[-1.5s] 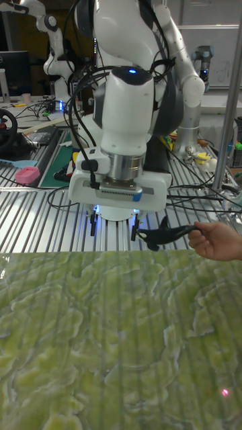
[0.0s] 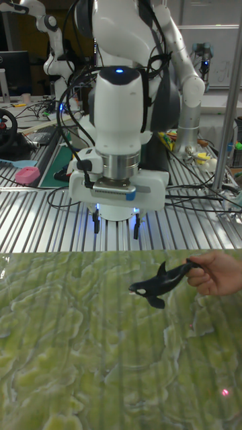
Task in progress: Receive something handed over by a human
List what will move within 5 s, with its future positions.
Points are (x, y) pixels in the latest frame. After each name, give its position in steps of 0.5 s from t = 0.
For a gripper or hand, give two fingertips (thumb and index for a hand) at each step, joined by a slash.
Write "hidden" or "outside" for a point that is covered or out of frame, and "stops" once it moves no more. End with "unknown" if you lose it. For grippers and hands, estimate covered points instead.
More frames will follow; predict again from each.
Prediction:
black and white toy orca: (161, 284) (158, 268) (156, 251) (154, 234) (153, 247) (153, 259) (152, 269) (153, 271) (153, 267) (152, 256) (153, 258)
robot gripper: (96, 233)/(136, 239) (92, 236)/(131, 244) (88, 240)/(126, 249) (83, 243)/(121, 254) (82, 245)/(118, 258) (81, 247)/(114, 263) (84, 249)/(113, 267) (98, 251)/(122, 270) (110, 253)/(128, 273) (115, 255)/(130, 274) (122, 257)/(136, 275)
human hand: (189, 258)/(184, 263) (187, 245)/(181, 250) (184, 233)/(179, 237) (182, 220)/(176, 224) (182, 228)/(176, 233) (182, 237)/(175, 241) (181, 244)/(174, 248) (181, 245)/(172, 249) (179, 241)/(171, 245) (177, 233)/(171, 238) outside

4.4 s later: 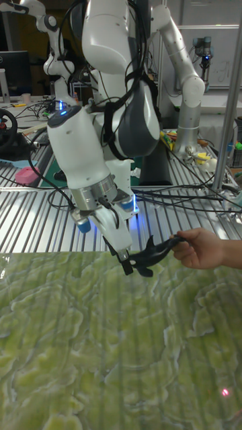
black and white toy orca: (152, 256) (153, 257) (153, 259) (154, 260) (155, 261) (156, 263) (156, 267) (156, 276) (153, 289) (145, 310) (139, 326)
robot gripper: (114, 255)/(129, 274) (120, 256)/(135, 275) (126, 258)/(140, 275) (133, 260)/(146, 275) (139, 262)/(151, 275) (145, 263)/(156, 275) (148, 268)/(160, 279) (148, 276)/(161, 289) (143, 290)/(160, 303) (133, 312)/(154, 324) (126, 329)/(148, 340)

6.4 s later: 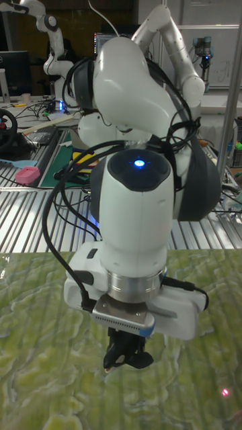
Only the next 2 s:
black and white toy orca: (129, 345) (128, 340) (128, 336) (126, 332) (123, 328)
robot gripper: (112, 347)/(140, 355) (112, 342)/(139, 350) (111, 337)/(138, 344) (110, 334)/(137, 340) (108, 330)/(134, 336)

